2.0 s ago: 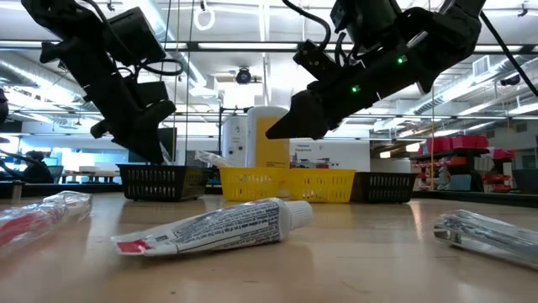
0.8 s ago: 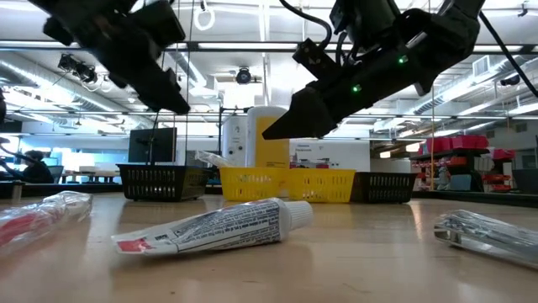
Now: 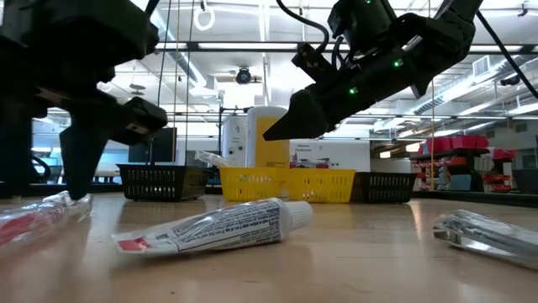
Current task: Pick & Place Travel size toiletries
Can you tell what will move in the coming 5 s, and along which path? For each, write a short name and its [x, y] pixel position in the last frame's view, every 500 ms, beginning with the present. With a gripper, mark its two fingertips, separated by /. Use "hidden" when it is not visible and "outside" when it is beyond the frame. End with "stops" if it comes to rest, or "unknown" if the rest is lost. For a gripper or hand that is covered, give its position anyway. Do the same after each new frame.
red toothbrush in clear wrapper: [21, 224] [51, 217] [92, 197] [165, 138] [217, 118] [238, 131] [238, 144] [238, 158] [238, 164] [237, 164] [234, 166]
robot's left gripper: [73, 198]/[15, 194] [73, 228]/[29, 233] [87, 211]/[79, 212] [150, 138]/[147, 137] [206, 124]/[207, 124] [240, 129]/[242, 128] [239, 156]/[242, 154] [236, 157]/[240, 156] [254, 151]/[259, 149] [262, 149]/[263, 148] [251, 168]/[252, 168]
robot's right gripper: [265, 137]/[272, 133] [265, 137]/[271, 133] [264, 136]/[270, 133] [278, 159]/[282, 154] [303, 174]/[305, 168] stops

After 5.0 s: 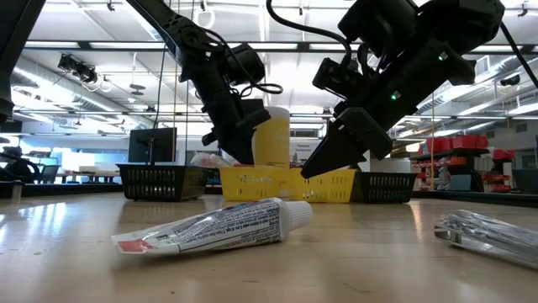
red toothbrush in clear wrapper: [234, 166] [234, 166] [234, 167] [234, 167] [234, 167] [234, 167] [234, 167] [235, 167] [236, 167] [236, 167] [246, 148]
robot's left gripper: [251, 168]/[252, 168] [254, 166]/[254, 166] [236, 140]/[236, 140] [201, 145]/[201, 145] [204, 136]/[202, 141] [209, 141]/[210, 148] [205, 152]/[204, 160] [208, 156]/[208, 164] [209, 159]/[210, 169] [208, 162]/[208, 168] [216, 142]/[216, 145]

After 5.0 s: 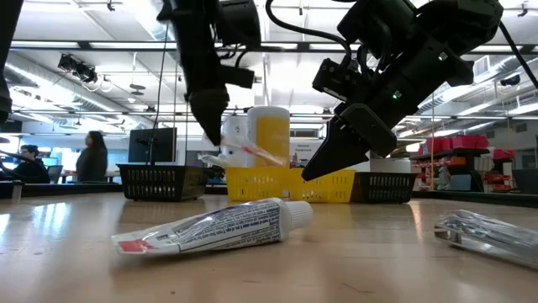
red toothbrush in clear wrapper: [246, 148] [244, 150] [254, 152] [256, 159] [258, 166] stops
robot's left gripper: [216, 142]/[216, 145] [216, 136]/[220, 136] [230, 144]/[237, 142] [236, 144]/[248, 140] [235, 132]/[242, 129] [184, 88]/[187, 88] [139, 86]/[126, 73] outside outside outside outside
robot's right gripper: [304, 176]/[305, 173] [304, 176]/[305, 173] [302, 174]/[303, 171] [302, 174]/[303, 171] [301, 173]/[302, 170] [285, 155]/[288, 155] [275, 143]/[280, 146] stops

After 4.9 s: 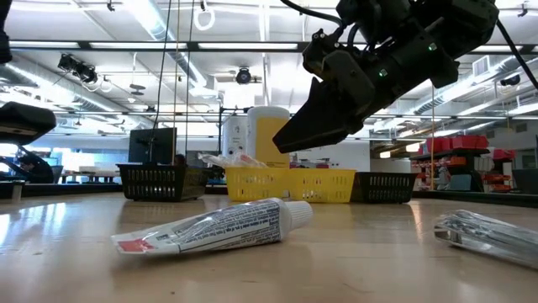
blue toothbrush in clear wrapper: hidden [52, 149] [128, 101] [191, 31] [205, 37] [206, 38] [220, 50] [226, 59] [229, 57] [228, 56] [237, 84]
robot's left gripper: outside outside [115, 122]/[109, 121] [190, 43]/[187, 40] [202, 51]/[201, 49] [202, 51]/[200, 49] [216, 63]/[215, 62] [220, 71]/[219, 69] [224, 69]/[223, 67] [223, 67]/[222, 65] [228, 78]/[228, 70]
robot's right gripper: [275, 142]/[280, 148] [272, 137]/[276, 144] [272, 126]/[273, 132] [261, 63]/[259, 86] [257, 52]/[255, 74] [255, 61]/[257, 80] [246, 12]/[246, 39] [246, 15]/[246, 40] [246, 13]/[245, 27] [246, 15]/[246, 21] [249, 53]/[249, 57]

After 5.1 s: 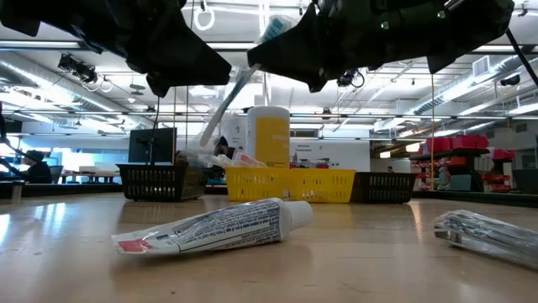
blue toothbrush in clear wrapper: [239, 89] [254, 109] [263, 121] [266, 132] [269, 142] [272, 152] [275, 161] [283, 165] stops
robot's left gripper: [229, 80]/[230, 71] [223, 93]/[225, 85] [184, 89]/[182, 82] stops
robot's right gripper: [249, 57]/[250, 61] [259, 95]/[260, 96] [285, 77]/[286, 77] [278, 86]/[280, 85] [271, 123]/[273, 122] [270, 133]/[273, 130] [266, 130]/[276, 127] [262, 80]/[273, 82] [261, 61]/[266, 69] [289, 51]/[281, 73] [396, 33]/[350, 72]

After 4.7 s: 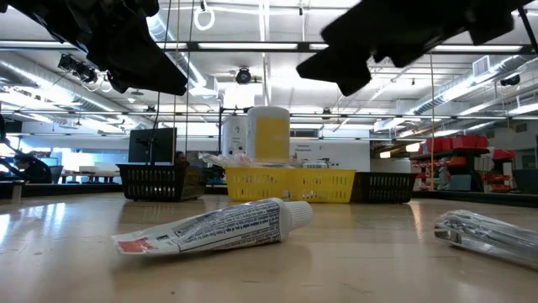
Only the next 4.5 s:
blue toothbrush in clear wrapper: [283, 165] [283, 165] [283, 165] [283, 165] [283, 165] [282, 164] [273, 148] [269, 135] [279, 131] [279, 146]
robot's left gripper: [185, 92]/[186, 84] [185, 92]/[185, 84] [185, 92]/[185, 84] [185, 92]/[185, 84] [185, 91]/[185, 84] [185, 91]/[186, 84] [185, 91]/[186, 84] [186, 91]/[186, 84] [185, 91]/[186, 84] [190, 84]/[191, 74]
robot's right gripper: [322, 41]/[300, 70] [459, 54]/[394, 97] [314, 98]/[325, 94] [309, 146]/[318, 147] [306, 166]/[314, 164] [307, 168]/[312, 168] [302, 162]/[303, 162] [282, 137]/[284, 139] [291, 107]/[295, 108] [288, 146]/[293, 148]

